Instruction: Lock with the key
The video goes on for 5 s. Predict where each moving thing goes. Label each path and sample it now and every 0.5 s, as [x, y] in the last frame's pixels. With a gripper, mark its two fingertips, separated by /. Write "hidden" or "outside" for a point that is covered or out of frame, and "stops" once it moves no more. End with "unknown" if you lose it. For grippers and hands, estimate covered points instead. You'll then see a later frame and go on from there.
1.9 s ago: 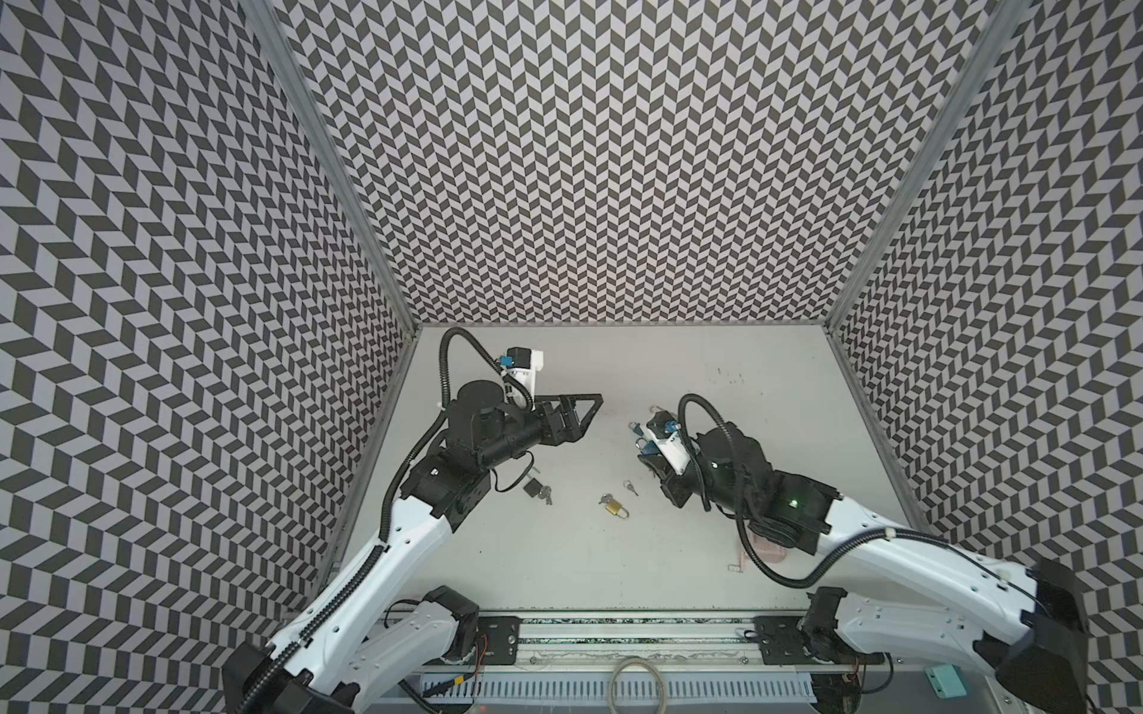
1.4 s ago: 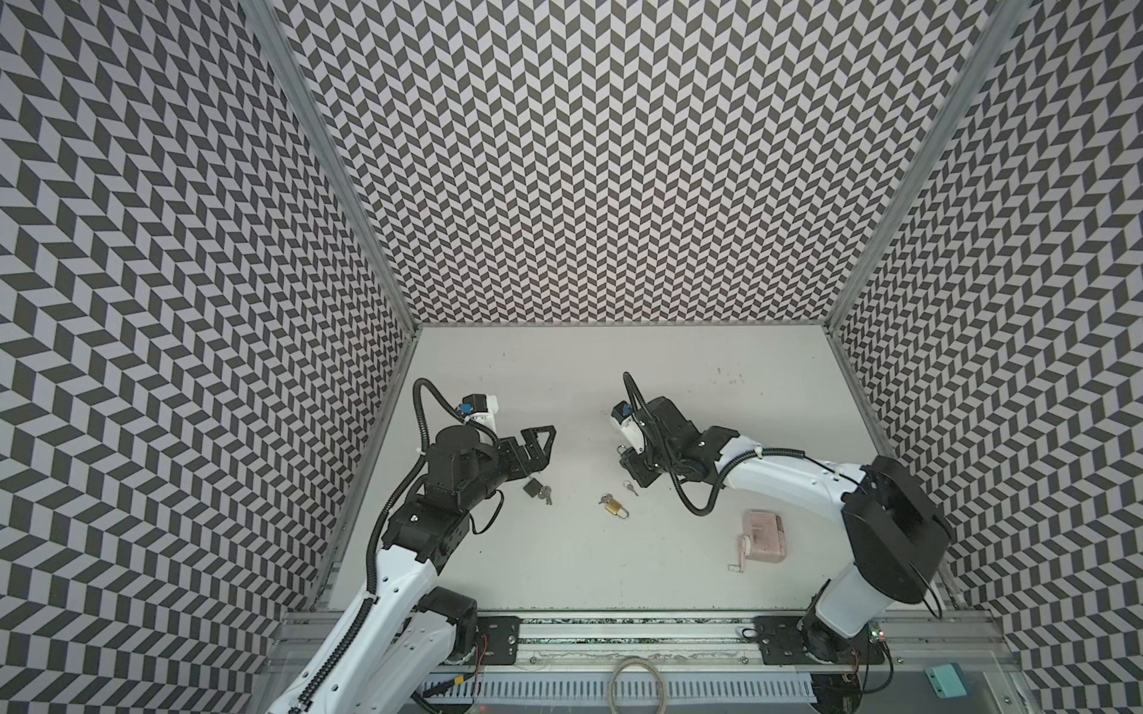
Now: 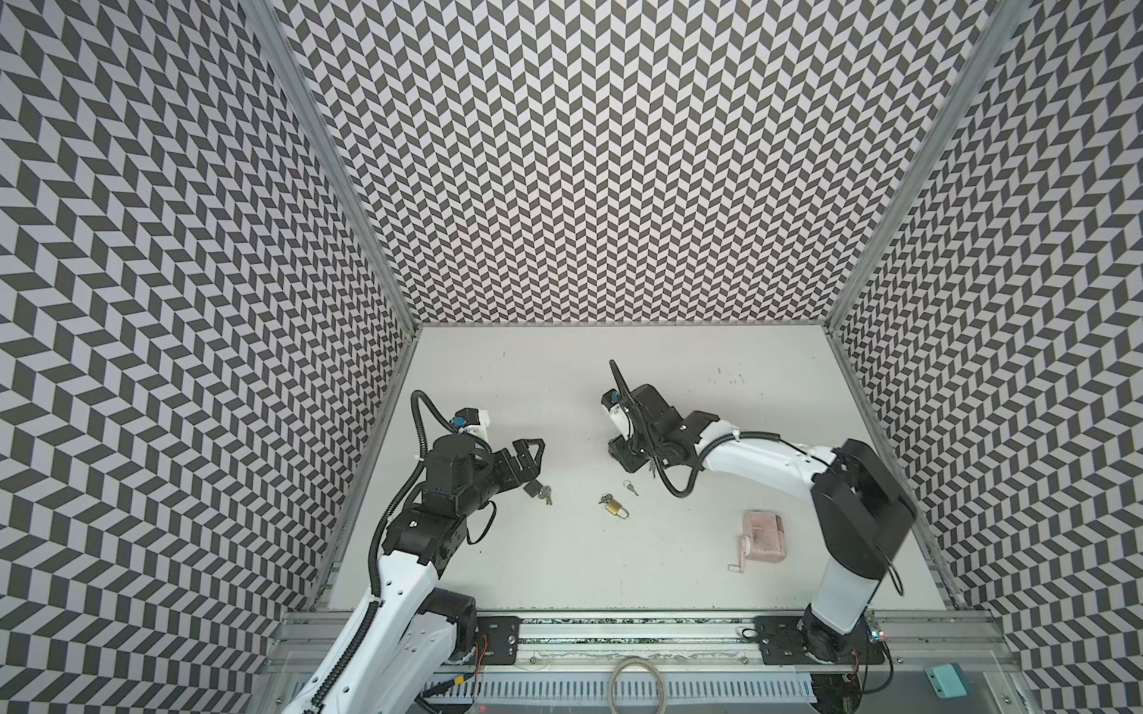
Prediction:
black padlock: [532, 484] [532, 484] [532, 484] hidden hidden [571, 475] [606, 450] [630, 439] [632, 448] stops
bunch of silver keys: [545, 494] [545, 494] [545, 494] hidden hidden hidden [639, 464] [640, 469] [642, 476] stops
left gripper: [543, 441]/[538, 469] [506, 432]/[512, 455] [477, 426]/[485, 447] [473, 427]/[480, 448] [471, 427]/[480, 448] [491, 420]/[491, 447] [537, 411]/[546, 431] [572, 414]/[588, 427] [594, 426]/[603, 436] [616, 438]/[619, 446] [624, 434]/[624, 442]
right gripper: [611, 452]/[621, 444] [571, 491]/[585, 480] [535, 494]/[548, 482] [522, 490]/[536, 480] [523, 493]/[536, 482] [550, 488]/[562, 478] [603, 462]/[609, 449] [630, 454]/[630, 437] [634, 463]/[632, 446] [639, 473]/[635, 455] [641, 471]/[638, 447]

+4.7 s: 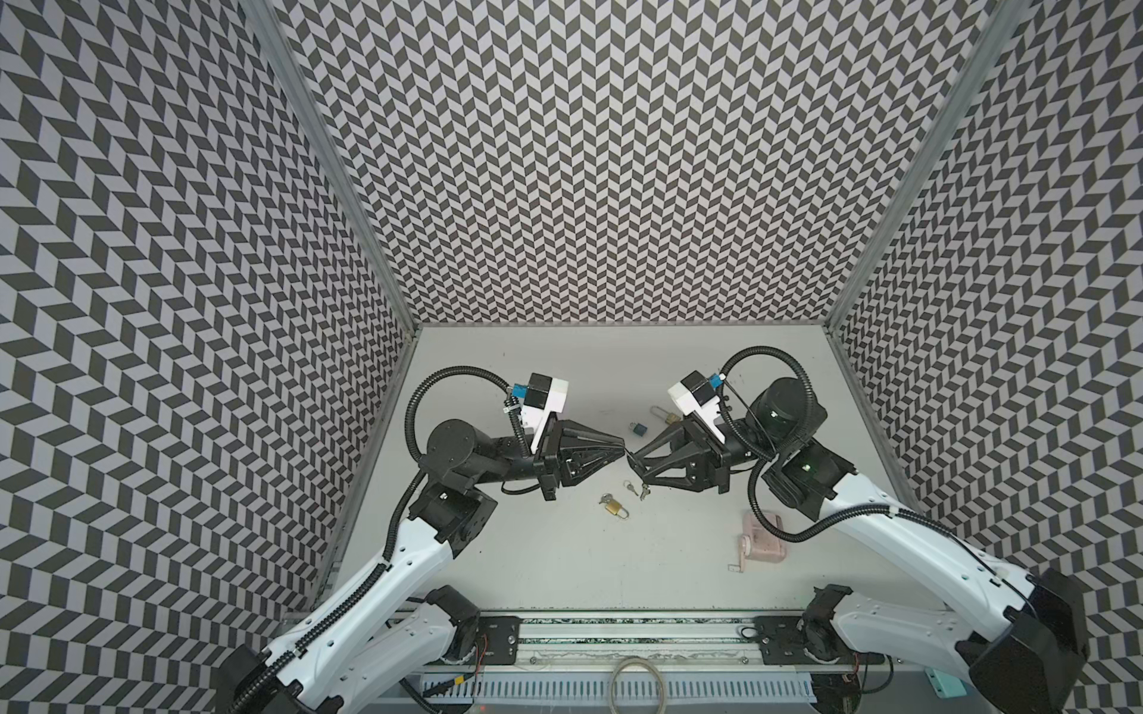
black padlock: [636, 461] [634, 448] [633, 432] [631, 426] [630, 413] [635, 405] [638, 407] [639, 414] [639, 420] stops
bunch of silver keys: [645, 487] [648, 477] [648, 466] hidden hidden hidden hidden hidden hidden hidden [661, 457]
left gripper: [625, 443]/[625, 450] [623, 428]/[623, 435] [620, 412]/[620, 419] [620, 405]/[621, 414] [609, 386]/[616, 410] [605, 385]/[617, 415] [609, 393]/[619, 419] [616, 404]/[622, 421] [622, 414]/[624, 424] stops
right gripper: [641, 477]/[636, 459] [639, 463]/[638, 435] [633, 443]/[639, 406] [627, 432]/[635, 411] [629, 419]/[635, 405] [635, 412]/[638, 398] [637, 414]/[639, 401] [637, 421]/[638, 408] [636, 428]/[638, 415] [634, 430]/[638, 418] [634, 437]/[634, 425]

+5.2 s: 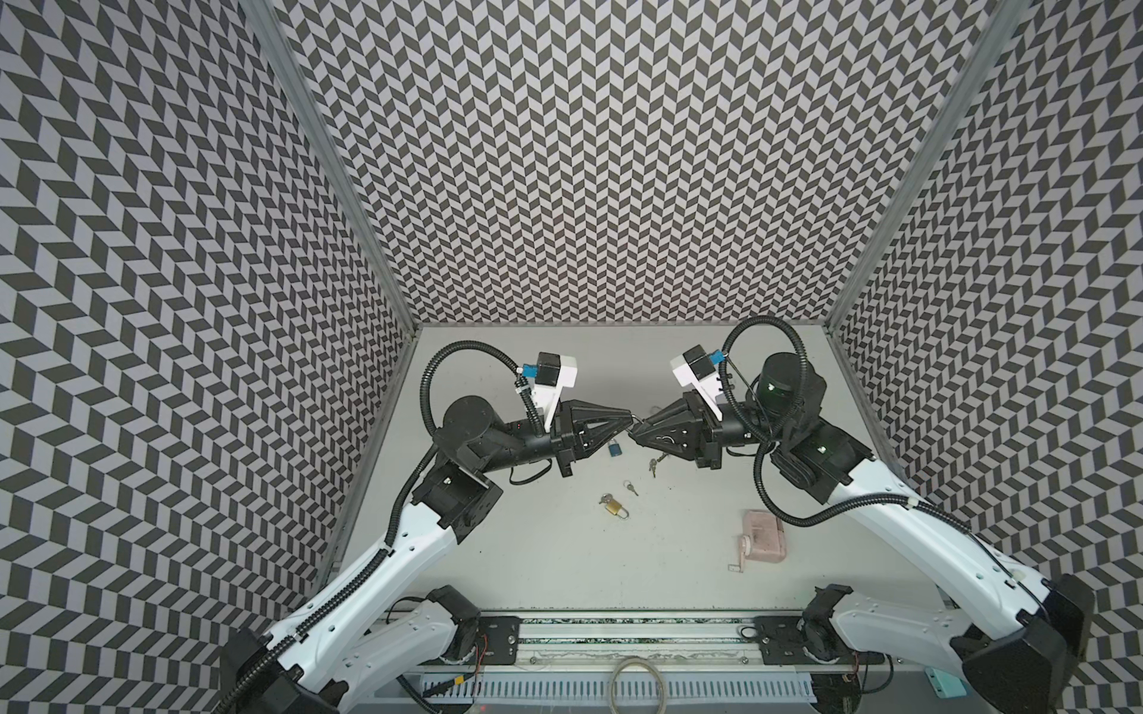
black padlock: [639, 430] [638, 432] [638, 432] [638, 429] [640, 424] [641, 419] [640, 426] [634, 430] [627, 424] [625, 426] [614, 418]
bunch of silver keys: [661, 457] hidden hidden hidden hidden [672, 444] hidden hidden [650, 433] stops
left gripper: [630, 414]/[632, 421] [627, 417]/[628, 424] [624, 418]/[626, 425] [625, 416]/[626, 423] [627, 412]/[628, 420] [629, 409]/[630, 418] [629, 421]/[630, 428] [623, 423]/[624, 431] [614, 418]/[614, 425] [613, 419]/[614, 426] [601, 412]/[603, 419]
right gripper: [634, 439]/[632, 428] [635, 441]/[632, 430] [633, 442]/[632, 430] [633, 439]/[633, 426] [633, 433]/[634, 420] [634, 427]/[636, 414] [635, 434]/[636, 419] [638, 441]/[637, 422] [651, 441]/[654, 412] [644, 433]/[645, 421] [653, 432]/[653, 426]

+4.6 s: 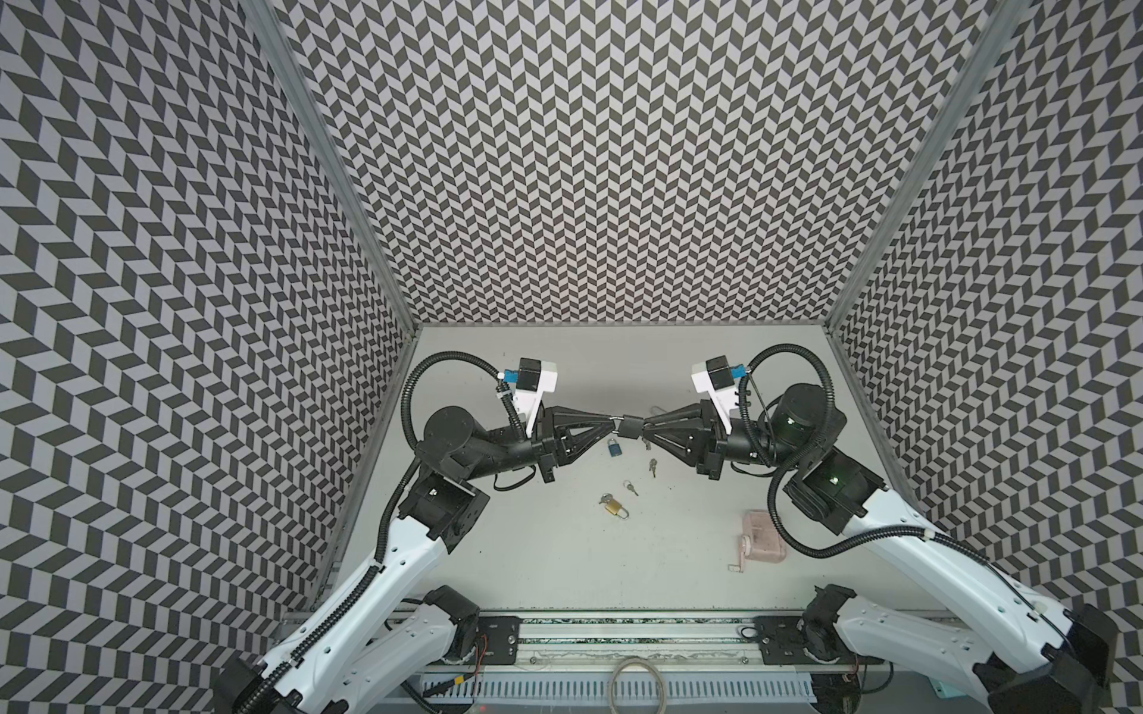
black padlock: [625, 427] [611, 416] [591, 414] [570, 411] [550, 409] [551, 417] [552, 423] [554, 424] [549, 426] [537, 429] [570, 439]
bunch of silver keys: [648, 437] [654, 436] [639, 456] [625, 477] [611, 498] [612, 498] [614, 497] [621, 494] hidden hidden [605, 503]
brass padlock with key: [614, 507] [614, 507] [614, 507] [614, 507] [614, 507] [614, 507] [614, 507] [615, 508] [612, 518] [598, 546] [598, 546]
left gripper: [613, 419]/[614, 427] [598, 411]/[600, 418] [580, 409]/[582, 416] [563, 407]/[563, 414] [545, 405]/[545, 412] [545, 413]/[545, 420] [545, 419]/[545, 427] [547, 420]/[547, 427] [543, 423]/[544, 430] [530, 425]/[531, 432] [563, 435]/[563, 442]
right gripper: [643, 432]/[643, 423] [655, 432]/[655, 427] [644, 455]/[645, 449] [632, 477]/[635, 472] [620, 500]/[625, 494] [620, 504]/[625, 498] [621, 506]/[626, 500] [625, 500]/[629, 495] [615, 508]/[621, 503] [601, 527]/[606, 521] [606, 508]/[612, 502]

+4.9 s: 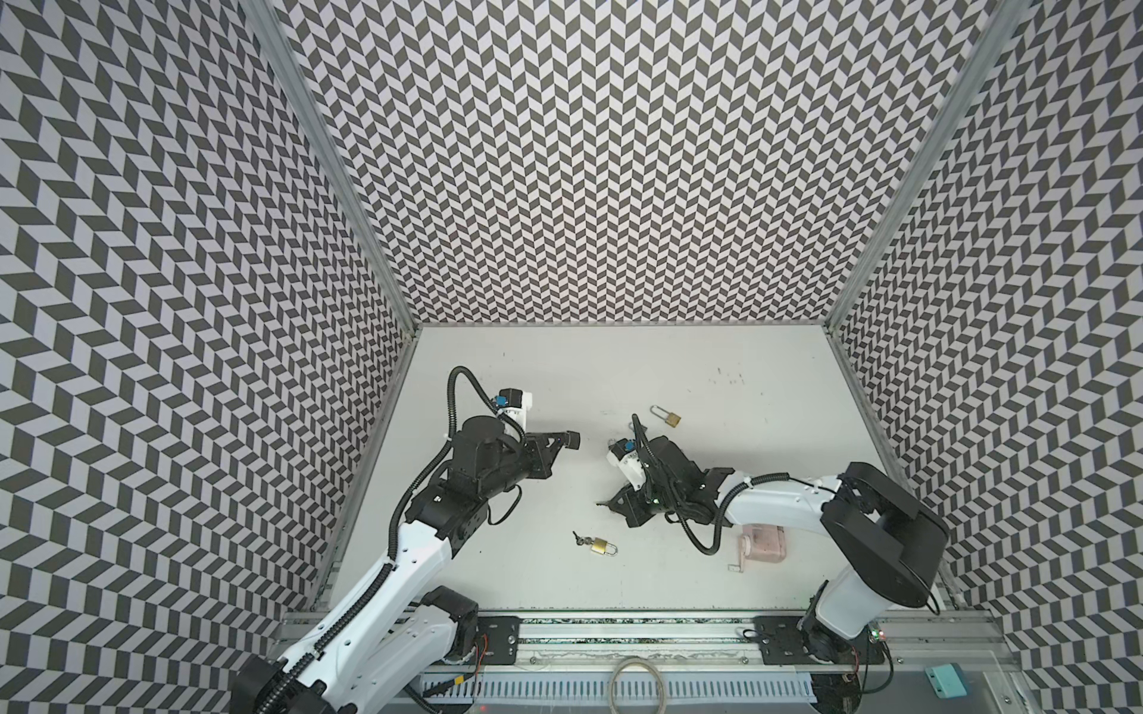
black padlock: [570, 439] [570, 437] [602, 446] [636, 456] [645, 460] [633, 466] [605, 475] [587, 475] stops
left gripper: [563, 436]/[563, 443] [564, 434]/[564, 441] [595, 441]/[595, 447] [629, 448]/[627, 453] [639, 451]/[637, 457] [606, 432]/[602, 447] [542, 408]/[537, 438] [526, 425]/[525, 456] [539, 434]/[536, 467] [560, 447]/[553, 480] [543, 434]/[539, 466]
right gripper: [607, 507]/[613, 502] [602, 511]/[609, 503] [616, 494]/[630, 480] [632, 477]/[653, 459] [639, 470]/[652, 455] [626, 472]/[639, 462] [599, 481]/[611, 472] [580, 482]/[593, 472] [583, 491]/[600, 481] [595, 527]/[610, 517] [585, 546]/[601, 536]

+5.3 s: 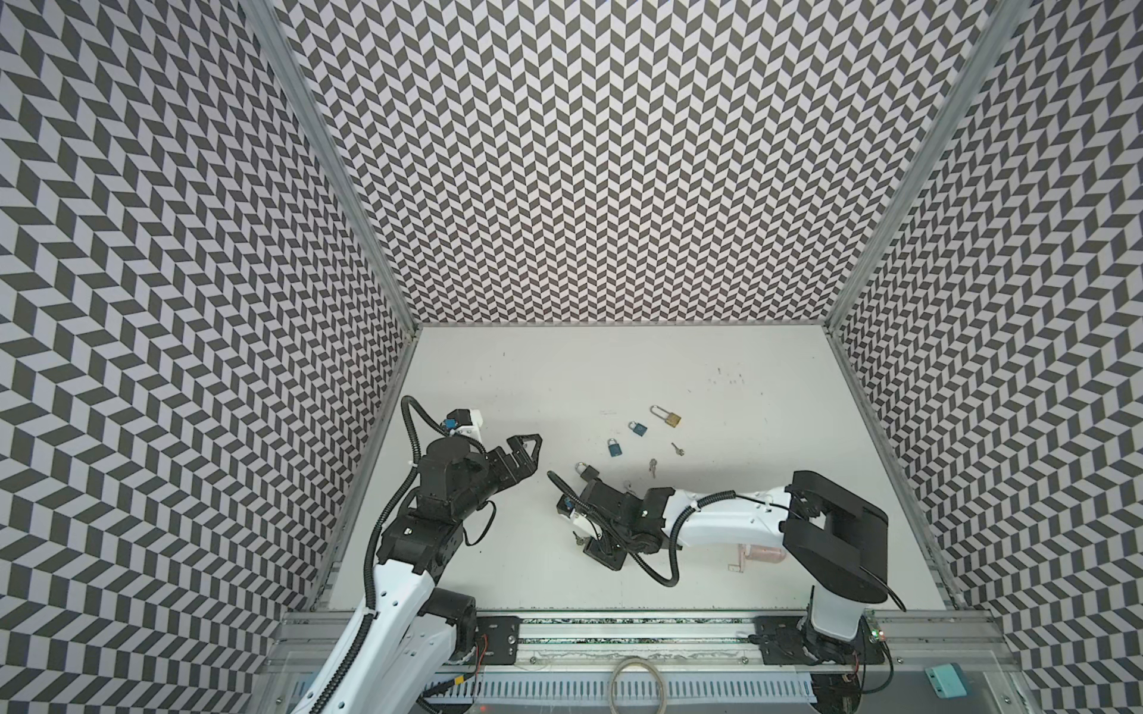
brass padlock with key: [598, 546] [598, 546] hidden hidden [643, 544] stops
left gripper: [539, 436]/[536, 468] [539, 437]/[534, 470] [560, 442]/[550, 478] [599, 462]/[585, 500] [605, 469]/[591, 509] [634, 498]/[618, 537] [652, 512]/[637, 552] [644, 513]/[628, 553] [625, 519]/[612, 558] [617, 524]/[604, 562] [610, 517]/[596, 553]
right gripper: [584, 550]/[600, 541] [593, 548]/[605, 540] [621, 540]/[629, 531] [647, 543]/[648, 525] [638, 534]/[638, 516] [671, 508]/[666, 476] [687, 506]/[679, 471] [685, 520]/[679, 493] [656, 535]/[650, 515] [646, 545]/[640, 529] [645, 550]/[646, 535]

